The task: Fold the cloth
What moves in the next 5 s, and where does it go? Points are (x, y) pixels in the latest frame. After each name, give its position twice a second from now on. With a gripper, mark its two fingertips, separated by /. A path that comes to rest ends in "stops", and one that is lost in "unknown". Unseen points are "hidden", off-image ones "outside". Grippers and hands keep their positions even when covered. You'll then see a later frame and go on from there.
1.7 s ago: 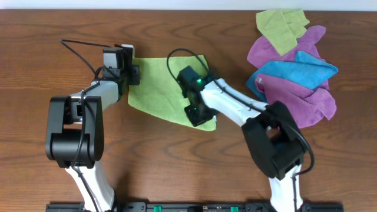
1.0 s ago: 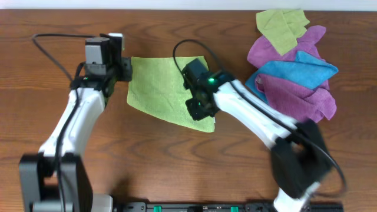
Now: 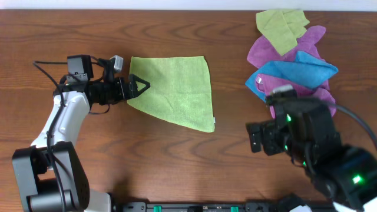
robot's left gripper: (133, 90)/(149, 85) (115, 96)/(136, 89) (125, 95)/(143, 89) (136, 94)/(150, 87) (141, 99)/(153, 92) (142, 102)/(154, 94) (146, 106)/(156, 96) (153, 115)/(158, 102) (146, 112)/(157, 104) (139, 109)/(153, 104) (137, 97)/(153, 93)
robot's right gripper: (247, 126)/(283, 116) (220, 126)/(248, 119) (209, 124)/(233, 118) (205, 115)/(226, 108) (184, 97)/(184, 97) (181, 107)/(181, 107) (183, 108)/(183, 108) (186, 105)/(186, 105) stops

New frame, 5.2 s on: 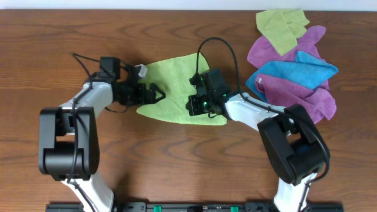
robot's left gripper: (148, 98)/(165, 96) (147, 107)/(166, 103) (124, 103)/(139, 95) (136, 105)/(145, 100) (151, 110)/(160, 106) (158, 117)/(162, 110) (158, 108)/(160, 101) (160, 109)/(159, 101) (160, 109)/(159, 100) (162, 110)/(160, 100) (164, 111)/(163, 101)
robot's right gripper: (187, 107)/(187, 107) (187, 107)/(187, 107) (188, 107)/(188, 107) (188, 107)/(188, 107) (188, 107)/(188, 107) (188, 107)/(188, 107) (188, 107)/(188, 107) (188, 107)/(188, 107) (193, 103)/(193, 103) (198, 92)/(198, 92) (200, 89)/(200, 89)

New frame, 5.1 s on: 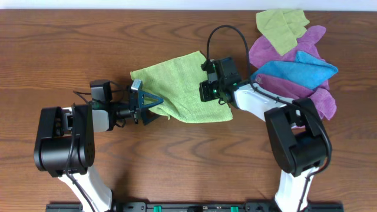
green cloth: (183, 88) (185, 87) (188, 86) (194, 85) (198, 86) (197, 88) (196, 89) (196, 89) (196, 89) (196, 89) (190, 86)
robot's left gripper: (164, 111)/(163, 101) (167, 99)/(167, 96) (174, 100)/(173, 94) (192, 107)/(191, 103) (180, 98)/(179, 97) (160, 86)/(160, 89) (149, 79)/(151, 78) (155, 51)/(161, 51) (166, 65)/(166, 65) (166, 76)/(166, 76) (158, 83)/(158, 83)
robot's right gripper: (200, 89)/(200, 89) (201, 89)/(201, 89) (201, 89)/(201, 89) (201, 89)/(201, 89) (211, 86)/(211, 86) (213, 76)/(213, 76) (212, 49)/(212, 49) (223, 42)/(223, 42) (245, 57)/(245, 57) (263, 104)/(263, 104) (261, 107)/(261, 107)

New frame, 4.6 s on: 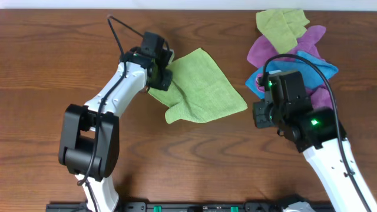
green cloth: (196, 89) (189, 85) (181, 82) (176, 79) (173, 78) (174, 78) (177, 77) (180, 76) stops
robot's left gripper: (163, 83)/(164, 83) (158, 84)/(158, 84) (150, 72)/(150, 72) (132, 62)/(133, 62) (133, 62)/(133, 62) (133, 63)/(134, 63) (139, 63)/(139, 63) (139, 55)/(139, 55) (156, 92)/(157, 92) (166, 113)/(166, 113) (167, 112)/(167, 112)
robot's right gripper: (263, 107)/(263, 107) (261, 108)/(261, 108) (260, 111)/(260, 111) (224, 105)/(224, 105) (206, 100)/(206, 100) (213, 99)/(213, 99) (233, 92)/(233, 92) (234, 73)/(234, 73) (238, 71)/(238, 71) (272, 68)/(272, 68) (271, 74)/(271, 74)

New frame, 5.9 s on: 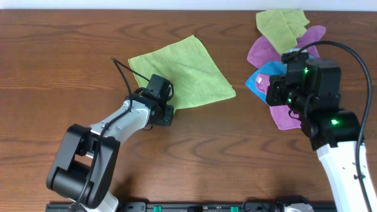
green cloth: (179, 77) (170, 91) (168, 94) (168, 94) (168, 94) (165, 89) stops
robot's left gripper: (163, 118)/(164, 118) (139, 135)/(139, 135) (133, 132)/(134, 132) (134, 132)/(135, 132) (135, 131)/(136, 131) (136, 130)/(136, 131) (136, 130)/(137, 130) (138, 129)/(138, 129) (142, 120)/(142, 120) (136, 130)/(145, 126) (133, 126)/(150, 115)
robot's right gripper: (270, 78)/(270, 78) (270, 81)/(270, 81) (250, 94)/(250, 94) (202, 101)/(202, 101) (196, 106)/(196, 106) (185, 86)/(185, 86) (193, 80)/(193, 80) (203, 74)/(203, 74) (243, 77)/(243, 77) (218, 99)/(231, 96) (208, 99)/(219, 96)

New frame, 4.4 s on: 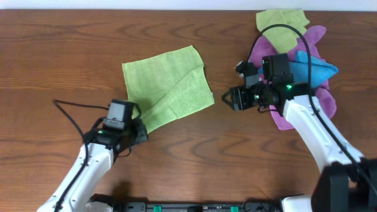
green cloth: (166, 88) (166, 88) (166, 88) (166, 88) (165, 88) (165, 87) (167, 86) (167, 95) (163, 101) (160, 98) (161, 97)
robot's left gripper: (139, 132)/(143, 131) (132, 127)/(149, 116) (129, 129)/(145, 118) (133, 135)/(148, 124) (135, 132)/(148, 122) (145, 131)/(145, 130) (144, 120)/(144, 120) (142, 125)/(142, 125) (136, 134)/(137, 134) (125, 125)/(125, 124) (125, 112)/(125, 112)
robot's right gripper: (222, 98)/(234, 95) (209, 99)/(219, 97) (207, 94)/(220, 91) (207, 97)/(218, 96) (203, 101)/(213, 100) (208, 100)/(208, 100) (208, 96)/(208, 96) (205, 104)/(205, 104) (209, 99)/(209, 99) (198, 93)/(198, 93) (196, 83)/(196, 83)

